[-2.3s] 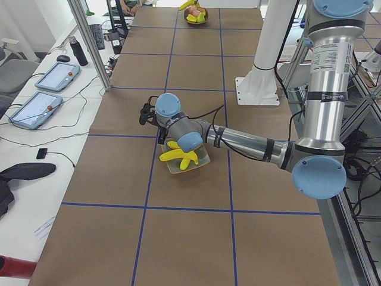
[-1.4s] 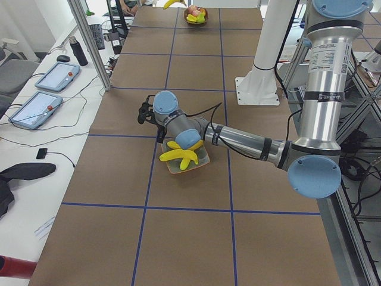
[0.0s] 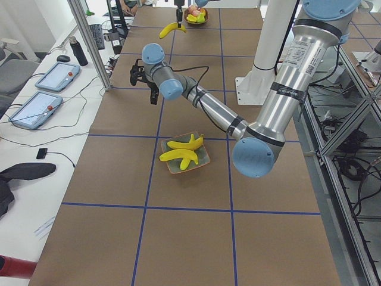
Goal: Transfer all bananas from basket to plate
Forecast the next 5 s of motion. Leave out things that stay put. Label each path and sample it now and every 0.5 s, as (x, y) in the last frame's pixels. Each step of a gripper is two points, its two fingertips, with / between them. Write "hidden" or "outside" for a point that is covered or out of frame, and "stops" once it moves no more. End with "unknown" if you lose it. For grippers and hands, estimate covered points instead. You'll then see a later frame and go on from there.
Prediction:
curved yellow banana: (171, 29) (176, 36) (181, 44) (183, 49) stops
robot's left gripper: (155, 103)/(157, 87) (158, 83)/(160, 69) (165, 75)/(164, 62) (178, 64)/(174, 52) (177, 54)/(170, 44) (176, 55)/(167, 47) (175, 54)/(165, 47) (178, 55)/(168, 49) (179, 55)/(169, 50) (179, 55)/(169, 50) (177, 56)/(171, 52)
robot's right gripper: (179, 28)/(178, 27) (187, 41)/(185, 39) (189, 46)/(187, 44) (192, 51)/(190, 48) (191, 55)/(189, 51) (190, 54)/(188, 50) (191, 55)/(189, 51) (190, 54)/(189, 50) stops

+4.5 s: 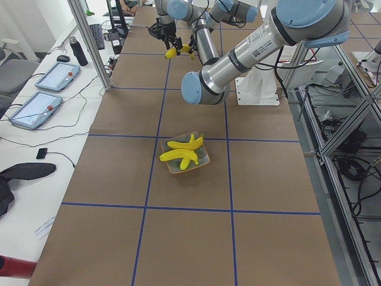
curved yellow banana: (179, 50) (180, 50) (180, 49) (182, 49) (184, 61) (186, 81) (189, 102) (190, 121) (189, 128) (188, 135) (185, 138)
robot's left gripper: (179, 55)/(169, 50) (177, 56)/(171, 52) (178, 58)/(174, 55) (179, 57)/(175, 54) (180, 68)/(177, 64) (180, 88)/(179, 83) (181, 109)/(183, 104) (181, 125)/(183, 120) (181, 134)/(182, 128) (177, 142)/(178, 136) (173, 147)/(174, 141)
robot's right gripper: (189, 53)/(188, 49) (189, 53)/(187, 48) (189, 52)/(188, 47) (193, 51)/(189, 42) (197, 44)/(193, 36) (192, 41)/(189, 32) (187, 38)/(184, 29) (185, 39)/(183, 30) (183, 38)/(182, 30) stops

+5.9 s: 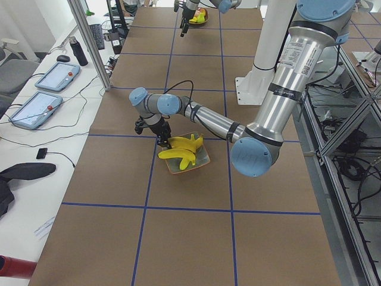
robot's left gripper: (170, 148)/(172, 142) (168, 149)/(171, 136) (166, 140)/(170, 126) (155, 134)/(162, 119) (146, 149)/(156, 133) (138, 166)/(150, 150) (138, 175)/(150, 158) (139, 181)/(149, 163) (142, 187)/(152, 168) (156, 191)/(161, 171) (159, 190)/(163, 170)
robot's right gripper: (181, 37)/(181, 29) (181, 36)/(180, 28) (179, 32)/(179, 24) (176, 20)/(177, 14) (178, 8)/(179, 3) (182, 4)/outside stops

